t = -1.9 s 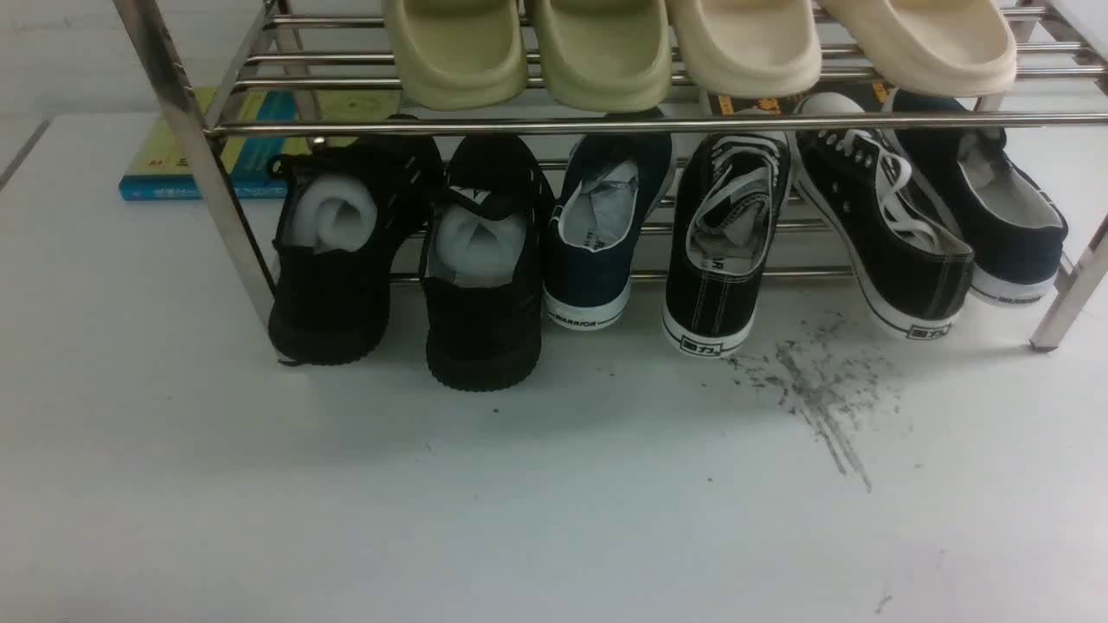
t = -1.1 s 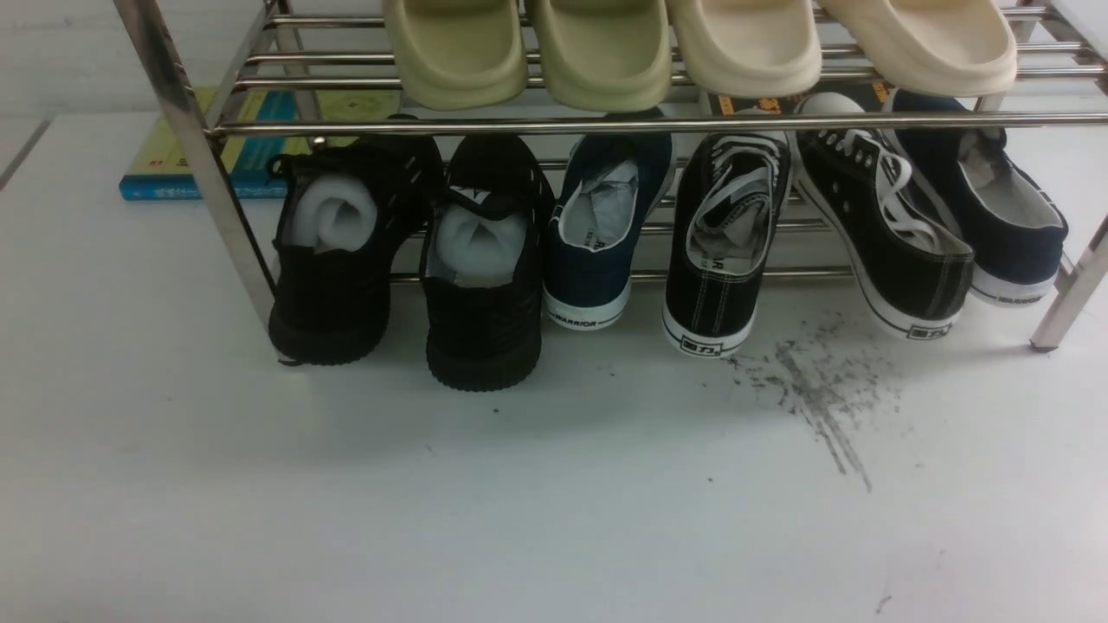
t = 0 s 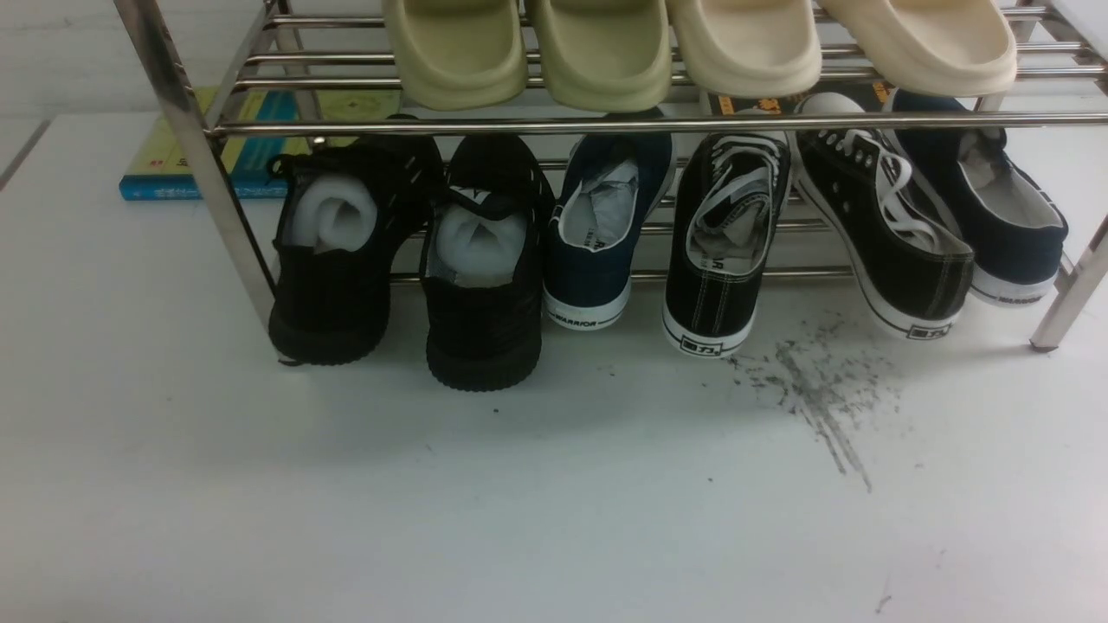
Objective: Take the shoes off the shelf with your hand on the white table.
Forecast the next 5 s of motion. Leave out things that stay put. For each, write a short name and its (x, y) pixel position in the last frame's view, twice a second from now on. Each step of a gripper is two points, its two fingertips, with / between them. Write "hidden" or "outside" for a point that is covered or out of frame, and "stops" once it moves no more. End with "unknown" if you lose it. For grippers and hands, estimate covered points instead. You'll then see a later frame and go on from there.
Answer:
navy slip-on shoe: (982, 196) (982, 196) (982, 196) (982, 196) (982, 196) (982, 196) (982, 196) (982, 196) (982, 196) (989, 197) (1039, 209)
cream slipper: (918, 24) (918, 24) (918, 24) (918, 24) (918, 24) (918, 24) (918, 24) (923, 26) (933, 28) (931, 21) (874, 38)
robot's left gripper: outside outside/(86, 619) (98, 596)/(101, 567) (1, 483)/(1, 482) (113, 435)/(113, 435) (144, 491)/(154, 485) (113, 507)/(152, 489) (110, 507)/(153, 487) (79, 528)/(126, 509) (71, 538)/(119, 519) (68, 542)/(117, 523)
robot's right gripper: outside outside outside (1105, 595)/outside outside outside (1024, 212)/(1052, 210) (961, 203)/(1000, 197) (934, 220)/(968, 212) (959, 217)/(967, 215) (1030, 207)/(1036, 206)

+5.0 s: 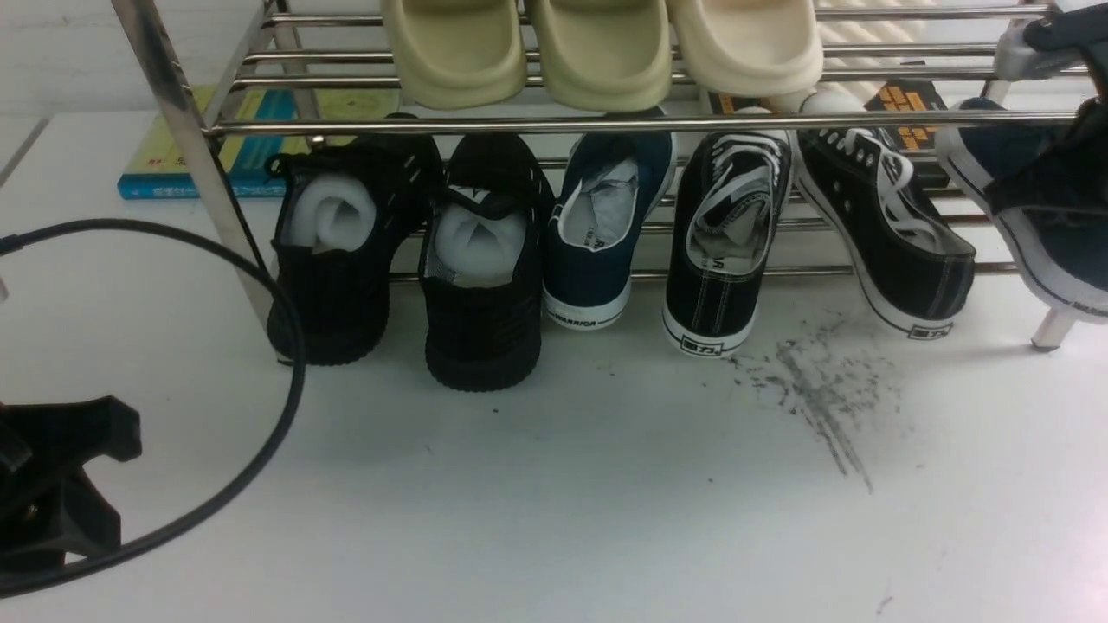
navy slip-on shoe: (1039, 209) (1072, 232) (1077, 232) (1042, 191) (1053, 196) (1056, 197) (1052, 211) (1061, 218) (1060, 276) (1076, 293) (1096, 246)
navy slip-on shoe: (604, 220) (615, 250) (639, 255) (654, 230) (652, 232) (642, 239) (648, 238) (644, 241) stops
metal shoe rack: (637, 147) (649, 176) (668, 179) (679, 154) (676, 155) (663, 163) (670, 161) (668, 166) stops
cream slipper: (874, 38) (928, 108) (961, 115) (961, 104) (961, 104) (961, 104) (961, 104) (961, 104) (958, 112) stops
cream slipper: (744, 26) (780, 53) (804, 56) (800, 31) (800, 32) (798, 38) (801, 37) (800, 43) stops
green slipper: (455, 33) (475, 47) (497, 51) (502, 38) (501, 39) (493, 42) stops
green slipper: (601, 35) (625, 57) (649, 61) (654, 42) (653, 42) (644, 47) (650, 47) (649, 52) stops
black knit sneaker: (346, 242) (351, 253) (372, 259) (393, 249) (390, 250) (377, 253) (385, 251) (381, 254) stops
black knit sneaker: (485, 260) (485, 282) (510, 286) (537, 268) (533, 270) (516, 277) (526, 276) (521, 279) stops
black canvas sneaker with white laces: (727, 235) (745, 278) (769, 278) (777, 242) (777, 245) (772, 260) (775, 256) (772, 261) stops
black canvas sneaker with white laces: (883, 218) (917, 276) (940, 273) (933, 223) (935, 227) (942, 247) (943, 241) (944, 249) stops
robot's left gripper: (68, 542)/(117, 523) (65, 541)/(114, 523) (59, 539)/(108, 521) (48, 540)/(98, 523) (48, 539)/(98, 522) (48, 538)/(97, 521) (47, 537)/(96, 520) (45, 536)/(95, 519) (48, 529)/(97, 512) (48, 529)/(98, 512) (51, 517)/(100, 500)
robot's right gripper: (1030, 207)/(1036, 206) outside (1096, 217)/(1104, 216) (1012, 172)/(1018, 171) (1075, 178)/(1082, 177) outside (1018, 182)/(1025, 181) (1078, 195)/(1086, 194) (1074, 284)/(1082, 283) outside outside

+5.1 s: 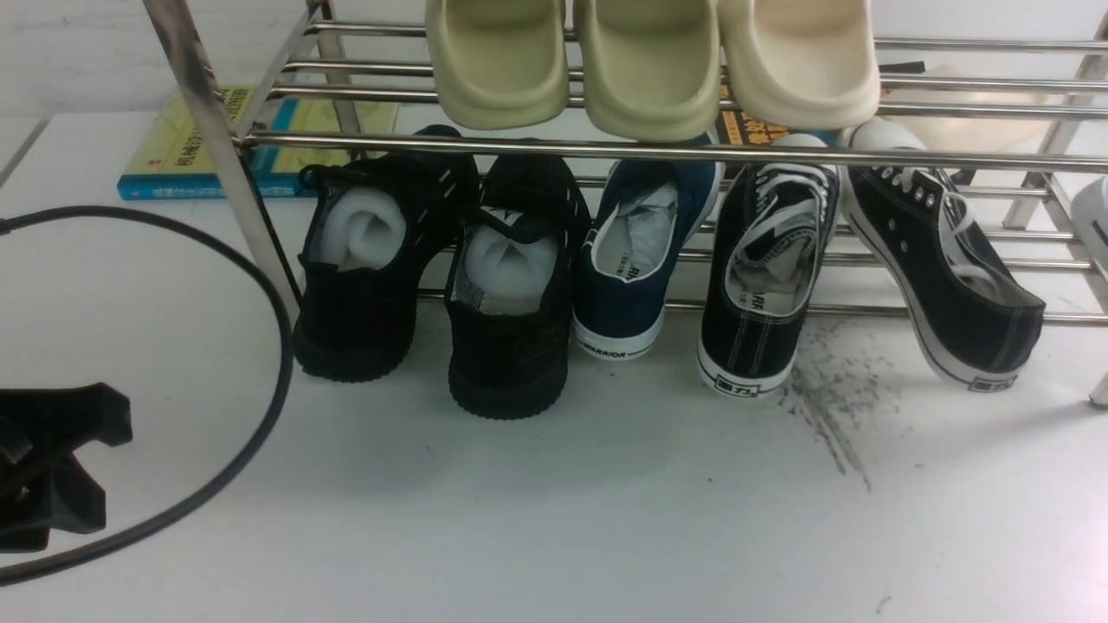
navy slip-on shoe: (1099, 234) (869, 564) (809, 553) (787, 533) stops
robot's left gripper: (52, 516)/(100, 499) (52, 516)/(101, 499) (52, 516)/(101, 499) (52, 515)/(101, 498) (64, 511)/(112, 493) (226, 362)/(270, 347) (519, 306)/(593, 313) (613, 256)/(683, 289) (636, 249)/(679, 290) (619, 269)/(652, 311) (633, 290)/(641, 297)
robot's right gripper: outside outside outside outside (727, 562)/(822, 526) (994, 341)/(1001, 339) outside outside stops

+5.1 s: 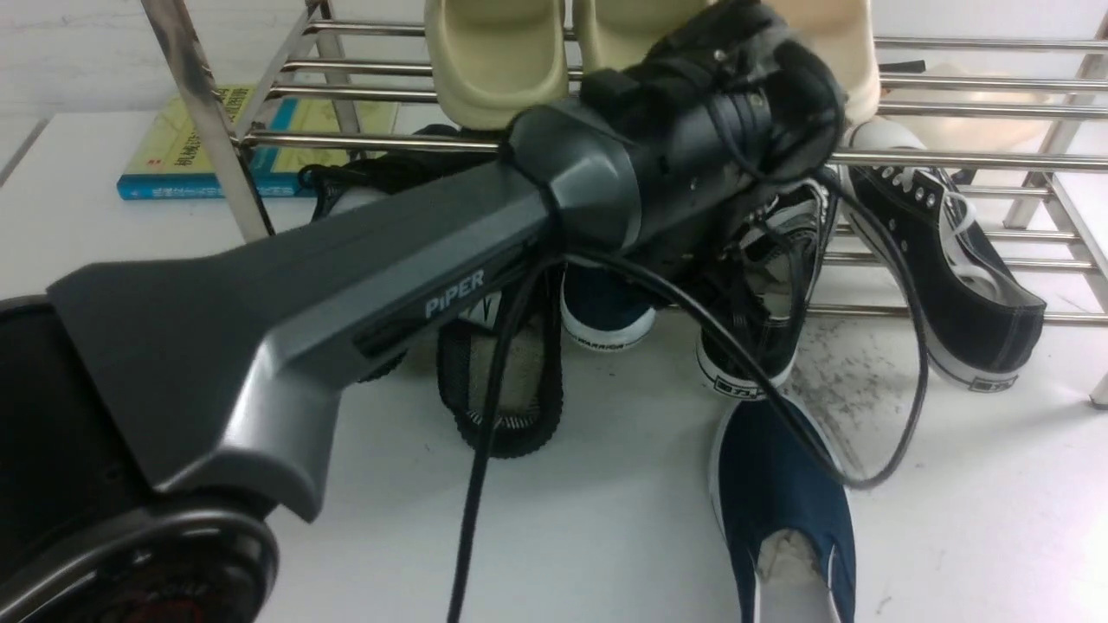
navy slip-on shoe: (627, 241) (633, 263) (640, 286) (636, 317) (636, 351) (639, 391) (666, 437) (663, 510) hidden hidden (627, 545)
metal shoe rack: (663, 173) (652, 188) (641, 203) (628, 215) stops
cream slipper: (798, 48) (799, 58) (800, 67) (792, 75) (786, 78) stops
green slipper: (497, 48) (488, 62) (480, 75) (463, 87) stops
green slipper: (648, 55) hidden hidden hidden (618, 92) hidden (618, 92) stops
black knit sneaker: (376, 256) (361, 283) (347, 310) (333, 326) (329, 331) (329, 331) (329, 331) (329, 330) (329, 328) (329, 325) hidden
black knit sneaker: (505, 301) (498, 325) (490, 348) (481, 371) (478, 379) stops
black canvas sneaker with white laces: (769, 267) (769, 287) (769, 308) (764, 319) (762, 322) (762, 322) (762, 322) (762, 322) (762, 322) (762, 322) hidden
black canvas sneaker with white laces: (942, 256) (945, 272) (948, 288) (944, 299) stops
robot's left gripper: (634, 267)/(642, 274) (714, 203)/(724, 209) (688, 242)/(699, 247) (678, 266)/(689, 271) (728, 365)/(736, 368) (703, 395)/(712, 399) (728, 354)/(739, 358) (718, 581)/(731, 588) outside outside (742, 590)/(754, 597)

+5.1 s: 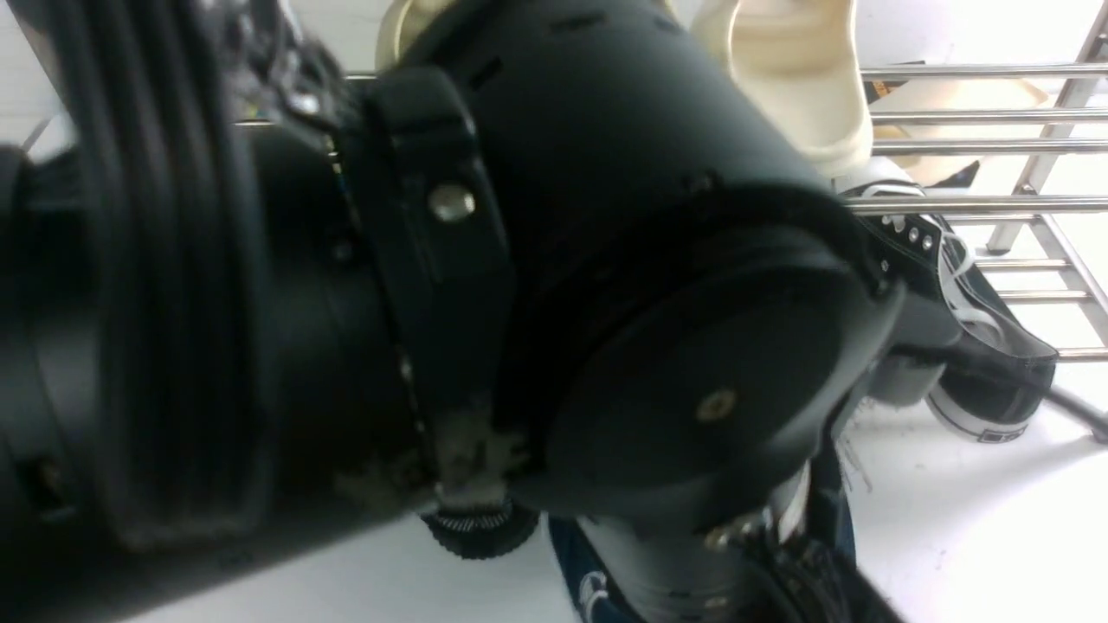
robot's left gripper: (732, 603)/(743, 611) outside (700, 610)/(708, 616) (698, 593)/outside (682, 305)/(688, 308) (662, 264)/(663, 264) (661, 263)/(663, 264) (660, 263)/(664, 264) (644, 237)/(651, 239) (586, 126)/(594, 129) (602, 158)/(610, 162)
robot's right gripper: outside outside outside outside outside outside outside (1098, 563)/(1098, 560) (1033, 608)/(1035, 604) outside outside

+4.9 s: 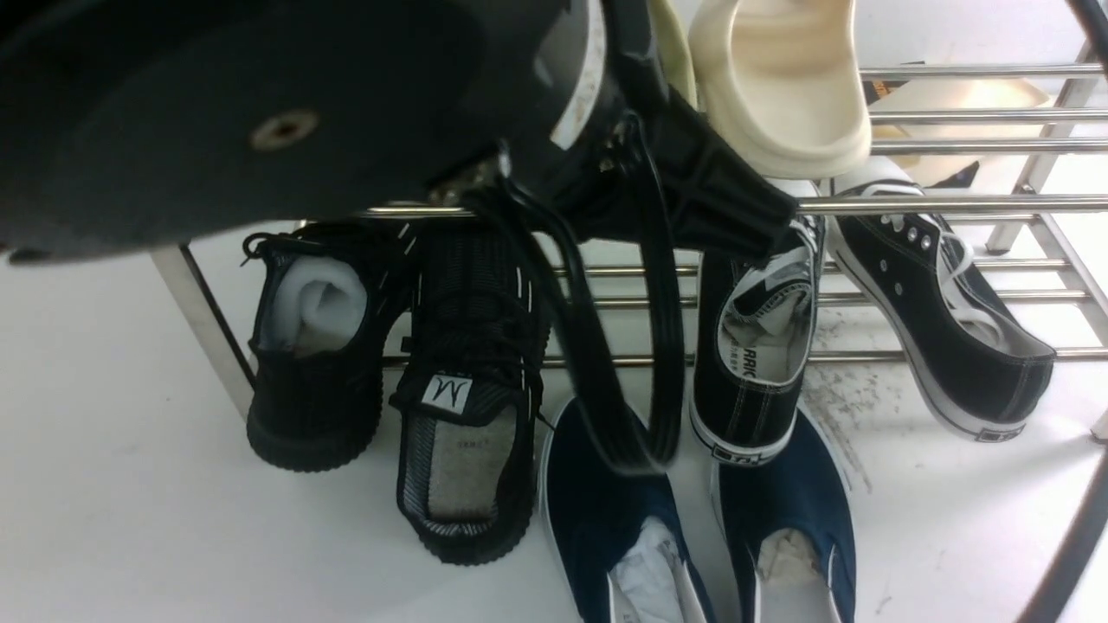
robot's left gripper: (596, 147)/(605, 151) (555, 137)/(564, 141) (541, 177)/(550, 181) (265, 297)/(273, 300) (526, 498)/(534, 501) (521, 470)/(532, 475) (163, 600)/(174, 600) outside outside stops

